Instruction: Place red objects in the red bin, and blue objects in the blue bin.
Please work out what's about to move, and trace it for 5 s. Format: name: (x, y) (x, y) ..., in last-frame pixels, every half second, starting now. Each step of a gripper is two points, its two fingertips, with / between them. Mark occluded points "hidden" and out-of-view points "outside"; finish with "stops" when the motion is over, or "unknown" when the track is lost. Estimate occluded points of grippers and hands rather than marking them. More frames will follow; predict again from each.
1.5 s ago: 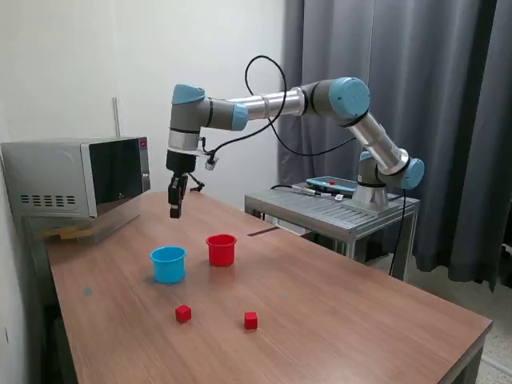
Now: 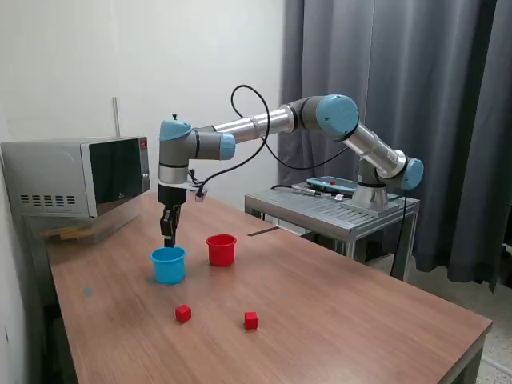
gripper: (170, 243)/(170, 243) (170, 245)/(170, 245) (174, 234)/(167, 248) (174, 227)/(168, 240) (178, 218)/(175, 230) (185, 213)/(186, 225) (191, 215)/(199, 227) (192, 219)/(212, 230) (188, 223)/(214, 232) (176, 235)/(202, 245) (168, 246)/(194, 257)

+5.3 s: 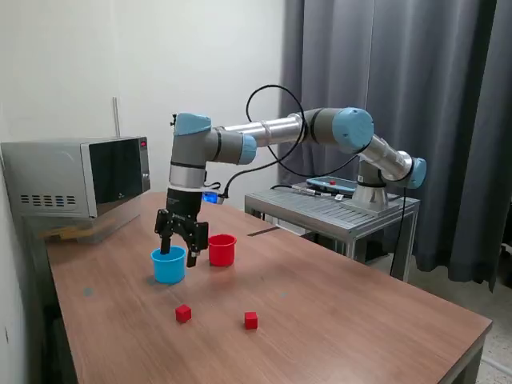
red cube: (183, 314) (183, 314) (183, 314) (183, 314) (183, 314) (183, 314) (183, 314) (183, 314) (184, 314) (184, 312) (185, 303)
gripper: (166, 253)/(191, 265) (168, 269)/(192, 282) (171, 280)/(195, 293) (171, 289)/(195, 302) (175, 296)/(199, 307) (174, 299)/(198, 311) (174, 303)/(196, 316) (174, 305)/(196, 318) (186, 317)/(186, 317) (185, 314)/(185, 314) (185, 306)/(185, 306)

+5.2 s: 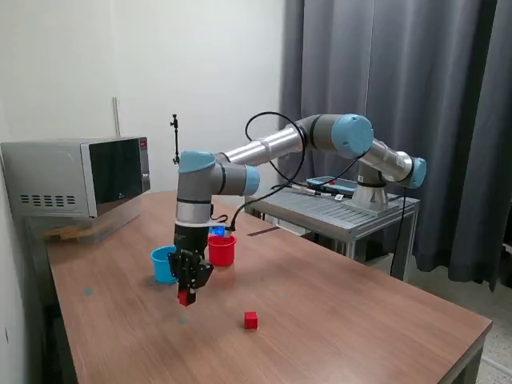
red cube: (186, 298) (194, 275) (204, 257) (212, 246) (215, 238) (219, 230) (217, 224) (216, 219) (219, 221) (222, 226) (223, 231)
gripper: (187, 299)/(187, 299) (194, 276)/(194, 276) (205, 259)/(205, 259) (216, 244)/(216, 244) (218, 236)/(218, 236) (220, 231)/(220, 231) (218, 226)/(218, 226) (216, 220)/(216, 220) (219, 219)/(219, 219) (222, 226)/(222, 226) (223, 232)/(223, 232)

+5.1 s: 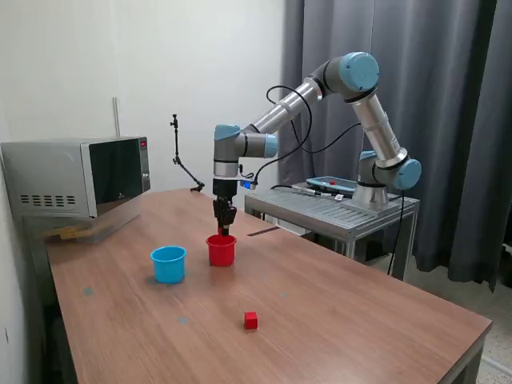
gripper: (223, 233)/(223, 233) (217, 226)/(227, 234) (216, 225)/(226, 233) (216, 221)/(228, 230) (223, 223)/(238, 233) (225, 222)/(239, 232) (231, 225)/(240, 237) (239, 232)/(246, 246) (239, 234)/(247, 247) (240, 227)/(248, 239) (248, 229)/(258, 241)

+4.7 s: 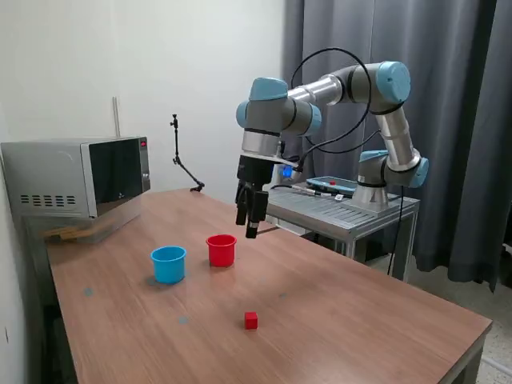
gripper: (242, 225)/(252, 237) (250, 235)/(261, 249) (256, 254)/(264, 271) (251, 274)/(259, 293) (248, 288)/(256, 309) (246, 295)/(256, 318) (246, 302)/(256, 325) (247, 304)/(257, 327) (251, 305)/(262, 329) (255, 322)/(255, 322) (254, 320)/(254, 320)

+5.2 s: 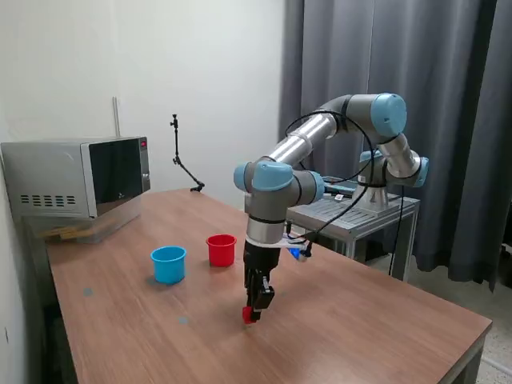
red cube: (249, 315) (250, 285) (254, 258) (246, 235) (237, 221) (230, 212) (224, 207) (222, 204) (219, 210) (220, 220) (222, 227)
gripper: (253, 315)/(253, 315) (255, 285)/(255, 285) (260, 258)/(260, 258) (251, 236)/(251, 236) (240, 219)/(240, 219) (232, 212)/(232, 212) (227, 206)/(227, 206) (224, 203)/(224, 203) (221, 206)/(221, 206) (221, 220)/(221, 220) (224, 230)/(224, 230)

